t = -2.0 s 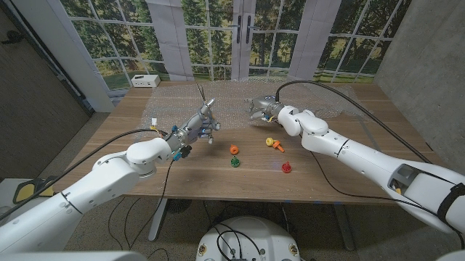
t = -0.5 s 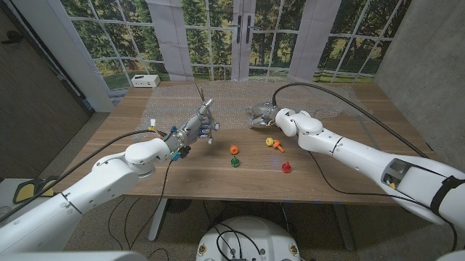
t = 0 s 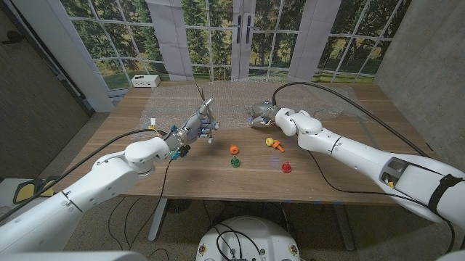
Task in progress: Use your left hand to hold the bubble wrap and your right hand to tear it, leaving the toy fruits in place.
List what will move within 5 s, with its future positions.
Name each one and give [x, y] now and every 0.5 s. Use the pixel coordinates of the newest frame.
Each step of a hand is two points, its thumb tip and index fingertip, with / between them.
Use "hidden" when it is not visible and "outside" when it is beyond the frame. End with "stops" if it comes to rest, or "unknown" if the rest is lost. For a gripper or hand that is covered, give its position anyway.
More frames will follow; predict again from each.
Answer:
scissors: [207, 108] [207, 108] [207, 107] [207, 107] [208, 107] [211, 109] [217, 113] [223, 116] stops
left robot hand: [211, 99]/[218, 125] [211, 99]/[218, 124] [212, 98]/[218, 124] [212, 98]/[219, 123] [213, 98]/[219, 124] [217, 100]/[223, 126] [222, 104]/[228, 129] [228, 106]/[232, 132] stops
right robot hand: [249, 123]/[246, 109] [248, 122]/[245, 111] [248, 122]/[244, 111] [248, 118]/[245, 106] [248, 116]/[245, 103] [248, 113]/[245, 101] [247, 111]/[244, 98] [246, 109]/[244, 96] [247, 106]/[244, 92] [246, 104]/[244, 89] [245, 103]/[243, 88]

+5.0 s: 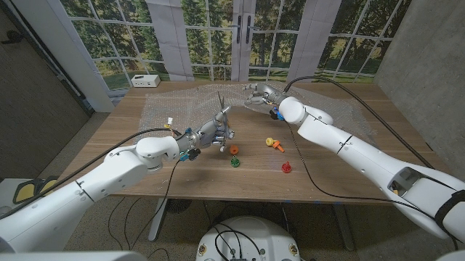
scissors: [224, 117] [225, 119] [227, 120] [230, 122] [233, 123] [235, 124] stops
left robot hand: [230, 107]/[233, 133] [231, 109]/[234, 135] [233, 110]/[235, 137] [236, 111]/[237, 138] [239, 113]/[239, 139] [240, 113]/[241, 139] stops

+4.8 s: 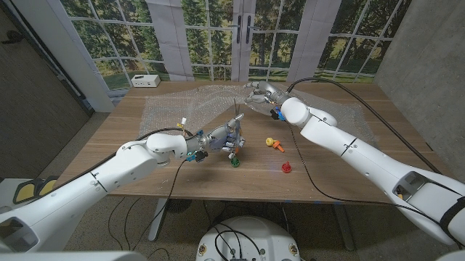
clear bubble wrap sheet: [251, 104] [251, 105] [252, 105] [253, 106] [254, 106] [253, 107] [253, 110] [254, 112] stops

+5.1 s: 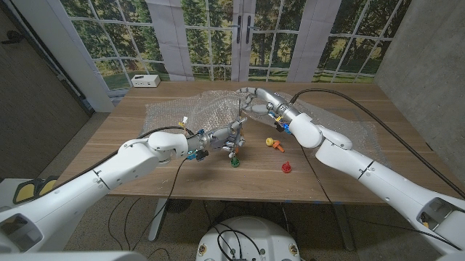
scissors: [240, 124] [239, 123] [239, 122] [238, 122] [237, 120] [235, 119] [233, 118] [232, 116] [231, 114] [230, 112] [230, 108]
left robot hand: [246, 118]/[243, 140] [246, 117]/[243, 139] [245, 117]/[243, 138] [246, 118]/[242, 137] [247, 121]/[242, 137] [247, 124]/[241, 136] [246, 123]/[240, 134] [245, 121]/[239, 133] [244, 119]/[238, 131] [243, 117]/[238, 130] [242, 116]/[237, 128]

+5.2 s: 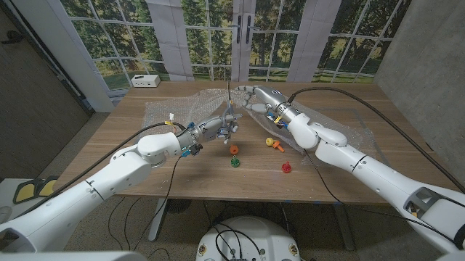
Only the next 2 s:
scissors: [230, 107] [229, 102] [227, 101] [225, 100] [223, 99]
left robot hand: [241, 115]/[237, 127] [240, 113]/[237, 125] [239, 111]/[235, 123] [237, 110]/[233, 123] [234, 109]/[231, 122]

